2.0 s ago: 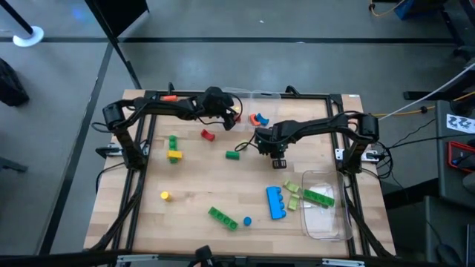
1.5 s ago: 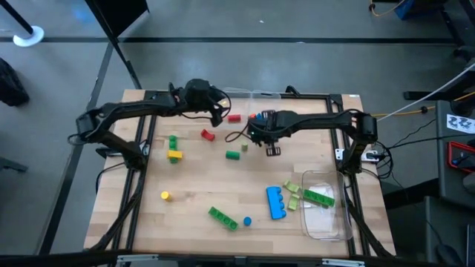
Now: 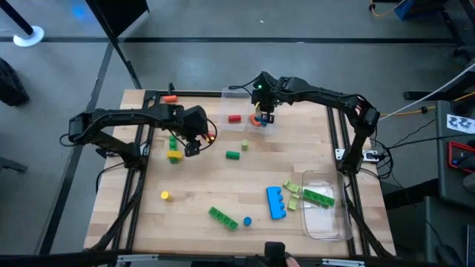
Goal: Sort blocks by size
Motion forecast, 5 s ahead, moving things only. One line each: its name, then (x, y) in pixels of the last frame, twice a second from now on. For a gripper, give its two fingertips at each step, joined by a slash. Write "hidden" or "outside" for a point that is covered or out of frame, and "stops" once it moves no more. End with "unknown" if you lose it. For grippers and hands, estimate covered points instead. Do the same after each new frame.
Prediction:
yellow arch block: (174, 154) (174, 154) (174, 154) (174, 154) (174, 154) (174, 154) (175, 154) (181, 152) (209, 142) (250, 125) (260, 111)
robot's left gripper: (200, 134)/(201, 144) (184, 142)/(186, 152) (176, 149)/(177, 158) (175, 150)/(176, 159) (174, 149)/(176, 159) (173, 148)/(175, 157) (174, 150)/(175, 155) (179, 149)/(180, 154) (207, 140)/(208, 145) (249, 120)/(250, 125) (259, 109)/(261, 114)
robot's right gripper: (261, 106)/(261, 102) (261, 108)/(262, 100) (261, 108)/(262, 100) (261, 108)/(262, 100) (261, 108)/(262, 100) (261, 109)/(262, 100) (261, 109)/(262, 101) (262, 105)/(264, 97) (268, 102)/(270, 94) (277, 107)/(280, 98) (276, 127)/(278, 118)

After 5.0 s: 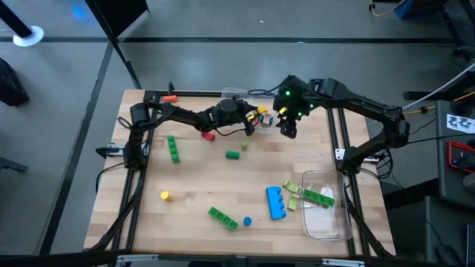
yellow arch block: (260, 111) (258, 116) (258, 118) (258, 121) stops
robot's left gripper: (259, 109)/(261, 114) (259, 107)/(264, 114) (250, 106)/(253, 115) (238, 110)/(240, 119) (237, 111)/(240, 120) (237, 111)/(240, 120) (237, 110)/(239, 119) (216, 114)/(218, 123) (180, 131)/(185, 138) (178, 131)/(184, 137) (172, 140)/(180, 143)
robot's right gripper: (276, 127)/(278, 118) (274, 151)/(276, 143) (289, 176)/(287, 166) (288, 186)/(285, 177) (288, 187)/(285, 178) (287, 185)/(286, 181) (282, 186)/(281, 182) (273, 167)/(272, 165) (268, 127)/(268, 125) (267, 105)/(268, 102) (266, 104)/(267, 99)

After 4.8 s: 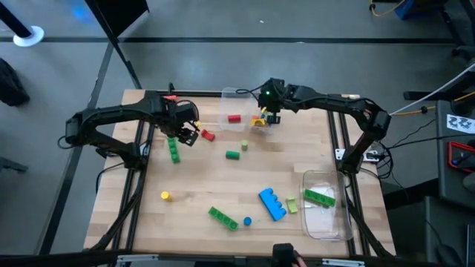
long green brick: (173, 149) (173, 149) (173, 149) (174, 149) (193, 150) (216, 152) (226, 154) stops
robot's left gripper: (176, 134)/(185, 138) (170, 146)/(179, 148) (171, 152)/(179, 153) (174, 152)/(180, 154) (188, 156)/(192, 158) (222, 155)/(223, 158) (226, 159)/(225, 164) (227, 159)/(226, 164) (228, 157)/(227, 162) stops
robot's right gripper: (267, 104)/(267, 99) (267, 105)/(268, 99) (267, 105)/(268, 99) (281, 111)/(281, 105) (291, 110)/(293, 104) (287, 124)/(288, 118) (256, 132)/(255, 125) (241, 137)/(240, 130) (237, 142)/(236, 134) stops

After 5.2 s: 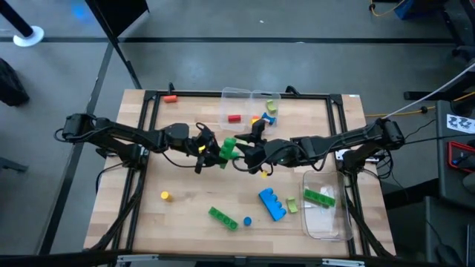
long green brick: (226, 153) (226, 153) (229, 153) (237, 155) (269, 163) (302, 183) (308, 189) (315, 196) (311, 197) stops
robot's left gripper: (229, 155)/(228, 160) (229, 156)/(228, 160) (229, 156)/(228, 162) (228, 156)/(226, 164) (226, 155)/(225, 164) (226, 155)/(225, 164) (226, 157)/(224, 167) (225, 170)/(221, 180) (225, 170)/(222, 181) (224, 189)/(220, 200) (219, 196)/(215, 206)
robot's right gripper: (235, 143)/(235, 136) (230, 142)/(230, 135) (227, 140)/(227, 139) (236, 139)/(236, 138) (268, 147)/(268, 146) (307, 170)/(307, 169) (319, 182)/(319, 181) (320, 182)/(320, 180) (319, 185)/(321, 177) (320, 187)/(322, 179) (321, 190)/(323, 182)

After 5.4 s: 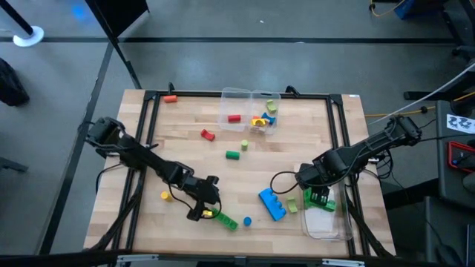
long green brick: (223, 218) (221, 217) (211, 220) (213, 216) (237, 187) (244, 156) (245, 142) (244, 142) (244, 143) stops
robot's left gripper: (219, 203)/(214, 213) (218, 203)/(214, 213) (214, 205)/(213, 207) (218, 202)/(217, 202) (241, 172)/(241, 173) (240, 136)/(240, 137) (233, 131)/(234, 132) (233, 132)/(233, 132) (232, 132)/(233, 132) (233, 135)/(233, 136) (233, 141)/(234, 141)
robot's right gripper: (318, 192)/(320, 184) (317, 192)/(319, 184) (316, 194)/(318, 186) (316, 194)/(317, 186) (292, 183)/(294, 174) (269, 166)/(273, 158) (256, 150)/(259, 141) (248, 147)/(251, 139) (251, 144)/(253, 135) (251, 149)/(252, 141) (252, 149)/(253, 141)

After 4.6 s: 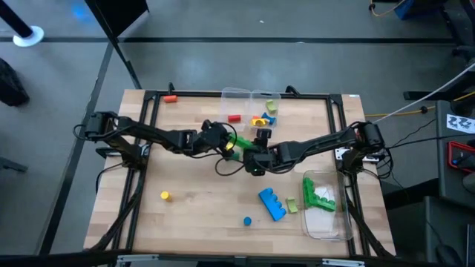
long green brick: (244, 144) (244, 147) (244, 148) (246, 152) (247, 155) hidden hidden hidden hidden (331, 194) (331, 194)
robot's left gripper: (233, 136)/(233, 137) (233, 141)/(234, 142) (233, 143)/(234, 144) (233, 146)/(234, 147) (232, 142)/(236, 150) (232, 142)/(235, 149) (231, 142)/(234, 150) (231, 142)/(234, 150) (229, 141)/(232, 149) (218, 134)/(219, 141) (212, 127)/(216, 133)
robot's right gripper: (251, 148)/(252, 141) (252, 149)/(254, 141) (254, 151)/(255, 143) (255, 150)/(255, 149) (261, 154)/(261, 153) (286, 165)/(286, 165) (300, 192)/(300, 191) (324, 206)/(324, 205) (337, 203)/(337, 202) (335, 205)/(338, 201) (334, 206)/(338, 200)

